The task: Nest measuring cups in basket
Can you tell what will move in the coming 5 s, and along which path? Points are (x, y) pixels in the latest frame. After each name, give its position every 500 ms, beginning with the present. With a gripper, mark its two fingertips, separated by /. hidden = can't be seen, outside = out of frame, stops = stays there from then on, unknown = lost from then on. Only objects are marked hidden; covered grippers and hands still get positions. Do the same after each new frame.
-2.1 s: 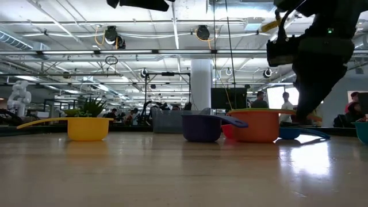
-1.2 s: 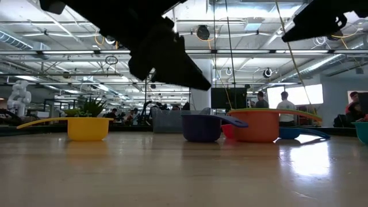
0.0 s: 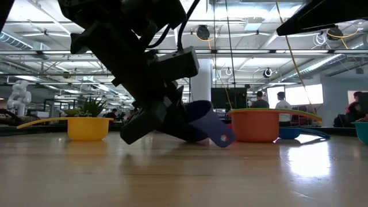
purple measuring cup: (201, 123) (195, 120) (180, 100) (165, 81) (153, 79) (160, 71) (167, 64) (173, 57) (179, 51) (215, 31) (247, 22)
robot's left gripper: (193, 131)/(192, 138) (191, 131)/(191, 132) (184, 87)/(184, 87) (159, 83)/(159, 82) (147, 78)/(147, 77) (156, 67)/(155, 65) (158, 61)/(158, 60) (174, 67)/(171, 50) (170, 21)/outside (154, 2)/outside (165, 12)/outside
robot's right gripper: (295, 24)/(277, 32) outside/(255, 4) (237, 18)/outside (229, 28)/outside (215, 36)/(205, 3) (212, 37)/(205, 10) (210, 25)/(209, 20) (211, 20)/(211, 19) outside outside outside

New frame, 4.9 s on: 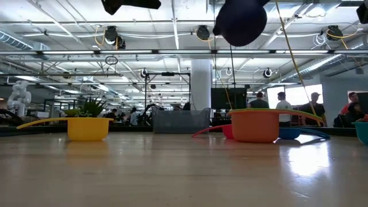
purple measuring cup: (244, 16) (258, 47) (264, 57) (263, 74) (263, 91) (262, 95) (261, 99) (260, 102) (260, 103) (261, 118) (261, 118)
robot's left gripper: (162, 7)/outside (175, 24)/(180, 13) (182, 21)/(188, 10) (184, 17)/(191, 5) stops
robot's right gripper: outside (292, 18)/(292, 18) (302, 30)/(302, 30) (303, 49)/(303, 49) (297, 64)/(297, 64) (296, 70)/(296, 70) (293, 74)/(293, 73) (296, 85)/(293, 74) (303, 87)/(295, 69) (327, 96)/(309, 81) (302, 89)/(293, 81)

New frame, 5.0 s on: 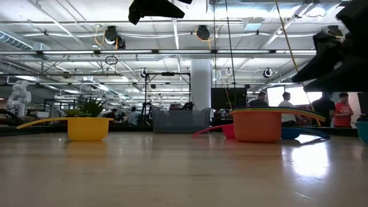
robot's left gripper: (185, 16)/(192, 3) (185, 15)/(192, 3) (185, 15)/(192, 3) (184, 18)/(190, 6) (150, 49)/(156, 43) (89, 78)/(95, 78) (42, 106)/(46, 108) (29, 126)/(29, 136) (61, 127)/(53, 119) (98, 83)/(79, 73) (106, 77)/(88, 85)
robot's right gripper: (302, 89)/(293, 81) (311, 122)/(305, 119) (310, 120)/(304, 117) (308, 118)/(302, 115) (300, 100)/(296, 97) (296, 82)/(293, 81) (299, 78)/(295, 78) stops

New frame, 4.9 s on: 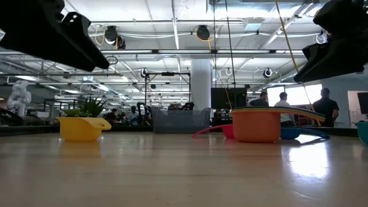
yellow measuring cup: (82, 128) (82, 128) (83, 128) (87, 125) (103, 110) (119, 96) (140, 80) (164, 65) (175, 52) stops
robot's left gripper: (109, 67)/(94, 71) (104, 103)/(82, 128) (110, 109)/(95, 132) (104, 121)/(99, 128) (113, 115)/(112, 116) (148, 83)/(148, 84) (172, 75)/(172, 75) (193, 45)/(193, 46) (203, 28)/(203, 28) (203, 26)/(204, 26) (204, 30)/(204, 30)
robot's right gripper: (300, 78)/(295, 78) (296, 73)/(292, 73) (296, 73)/(291, 73) (295, 72)/(291, 73) (287, 50)/(283, 52) (277, 34)/(274, 36) (250, 39)/(248, 37) (223, 30)/(223, 29) (219, 19)/(219, 21) (216, 26)/(217, 27) (211, 28)/(212, 29)

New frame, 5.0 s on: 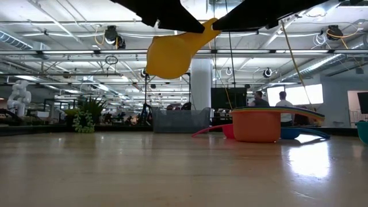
yellow measuring cup: (175, 52) (175, 55) (174, 58) (199, 62) (242, 59) (260, 58) (264, 55) (263, 59) (259, 69) (257, 77) (258, 80)
robot's left gripper: (204, 30)/(204, 30) (204, 37)/(205, 37) (204, 37)/(204, 37) (186, 8)/(195, 9) (171, 11)/(179, 8) (171, 22)/(176, 17) stops
robot's right gripper: (211, 28)/(212, 29) (203, 43)/(203, 43) (203, 41)/(203, 41) (225, 40)/(225, 40) (265, 30)/(265, 30) (283, 23)/(283, 23) (291, 16)/(291, 16) (287, 30)/(287, 30) (283, 40)/(283, 40) (283, 50)/(283, 50) (287, 53)/(287, 53)

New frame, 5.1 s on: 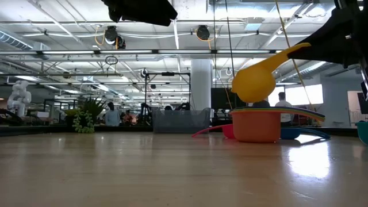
yellow measuring cup: (259, 80) (260, 86) (260, 90) (259, 95) (259, 100) (258, 109) (259, 115) stops
robot's right gripper: (287, 53)/(287, 53) (289, 60)/(289, 60) (289, 65)/(289, 65) (284, 74)/(283, 67) (294, 86)/(287, 69) (317, 100)/(301, 83) (324, 100)/(306, 86) (309, 100)/(301, 102) (303, 118)/(295, 119) (300, 120)/(295, 120) (301, 120)/(296, 120)

